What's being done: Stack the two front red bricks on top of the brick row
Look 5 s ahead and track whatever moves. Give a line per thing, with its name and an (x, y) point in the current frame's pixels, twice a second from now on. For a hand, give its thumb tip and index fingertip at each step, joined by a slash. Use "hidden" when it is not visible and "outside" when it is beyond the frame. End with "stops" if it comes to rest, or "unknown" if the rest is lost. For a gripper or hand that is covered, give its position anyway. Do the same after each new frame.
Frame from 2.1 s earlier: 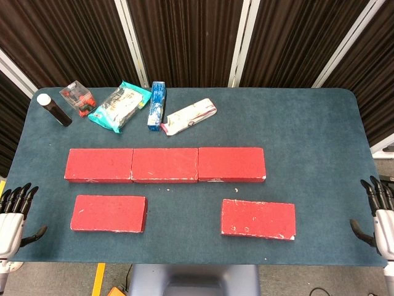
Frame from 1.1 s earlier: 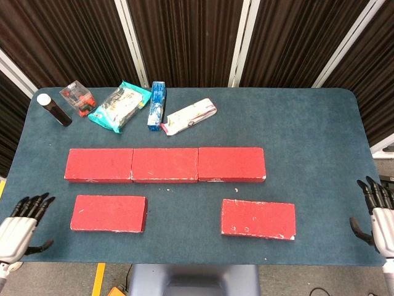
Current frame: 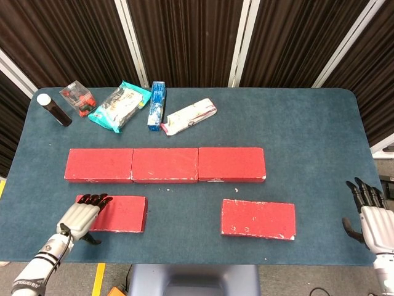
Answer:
red brick: (109, 214) (109, 214) (109, 214) (109, 214) (109, 214) (109, 213) (106, 213) (101, 211) (105, 202) (122, 182) (144, 157)
left hand: (100, 242)/(112, 198) (108, 236)/(116, 193) (108, 234)/(116, 193) (108, 233)/(115, 192) (107, 232)/(113, 192) (106, 232)/(111, 191) (102, 231)/(108, 192) (99, 230)/(104, 191) (102, 221)/(109, 180) (120, 201)/(124, 158) (144, 175)/(144, 134)

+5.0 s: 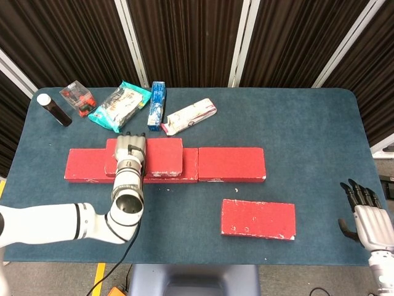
red brick: (144, 157) (138, 157) (135, 161) stops
left hand: (144, 175)/(144, 134) (138, 174)/(137, 135) (135, 177)/(135, 139) (133, 177)/(134, 140) (130, 177)/(132, 141) (129, 178)/(130, 142) (130, 175)/(133, 138) (108, 173)/(112, 134) (42, 220)/(29, 181) (37, 226)/(23, 188) (35, 227)/(21, 189)
right hand: (340, 219)/(341, 183) (338, 219)/(339, 183) (336, 220)/(337, 184) (336, 220)/(336, 184) (335, 220)/(335, 184) (335, 220)/(336, 184) (335, 220)/(335, 184) (332, 223)/(330, 186) (328, 232)/(329, 187) (297, 237)/(287, 192) (274, 242)/(260, 198)

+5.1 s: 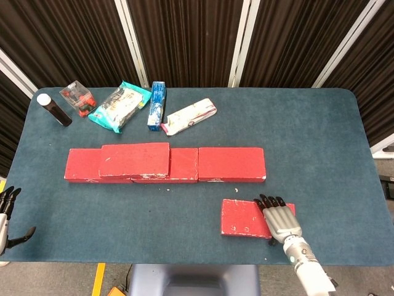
red brick: (258, 220) (258, 220) (258, 219) (257, 219) (252, 215) (237, 191) (223, 172) (218, 162) (213, 161) (208, 162) (204, 161)
right hand: (270, 243)/(255, 200) (269, 241)/(256, 198) (268, 240)/(254, 198) (265, 239)/(252, 198) (261, 236)/(248, 196) (247, 211)/(232, 171) (232, 191)/(219, 152) (225, 181)/(214, 143) (220, 179)/(210, 142) (214, 180)/(205, 143) (210, 179)/(202, 143)

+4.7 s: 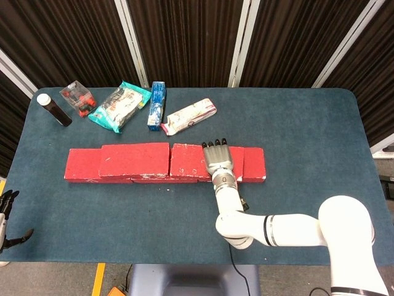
red brick: (134, 161) (133, 160) (130, 160) (129, 160) stops
red brick: (207, 162) (203, 161) (199, 162) (199, 161) (199, 159) (197, 160) stops
left hand: (33, 229)/(18, 192) (31, 229)/(16, 191) (30, 229)/(15, 192) (30, 229)/(14, 192) (29, 229)/(13, 192) (28, 229)/(12, 192) (28, 230)/(11, 192) (27, 230)/(10, 193) stops
right hand: (212, 180)/(204, 144) (209, 179)/(200, 142) (205, 179)/(196, 143) (204, 179)/(196, 142) (205, 177)/(196, 141) (203, 178)/(193, 142) (202, 178)/(193, 141) (201, 179)/(192, 142) (201, 178)/(192, 141) (198, 178)/(188, 140) (216, 171)/(205, 129)

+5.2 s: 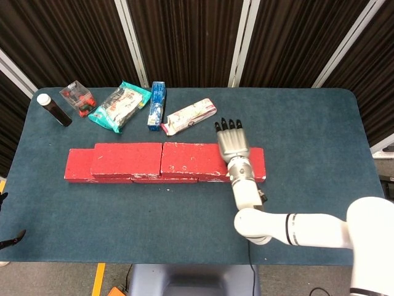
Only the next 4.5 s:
left hand: (25, 231)/(7, 193) (26, 231)/(8, 194) (24, 230)/(6, 194) (23, 230)/(4, 194) (23, 230)/(3, 194) (23, 231)/(3, 194) (23, 230)/(4, 194) (28, 229)/(10, 193) (34, 225)/(17, 187) (39, 222)/(24, 184)
right hand: (228, 166)/(217, 123) (247, 163)/(237, 121) (242, 166)/(231, 125) (236, 168)/(225, 127) (234, 168)/(223, 127) (233, 168)/(222, 127) (234, 167)/(223, 125) (249, 180)/(239, 137) (297, 209)/(297, 166) (320, 220)/(325, 176)

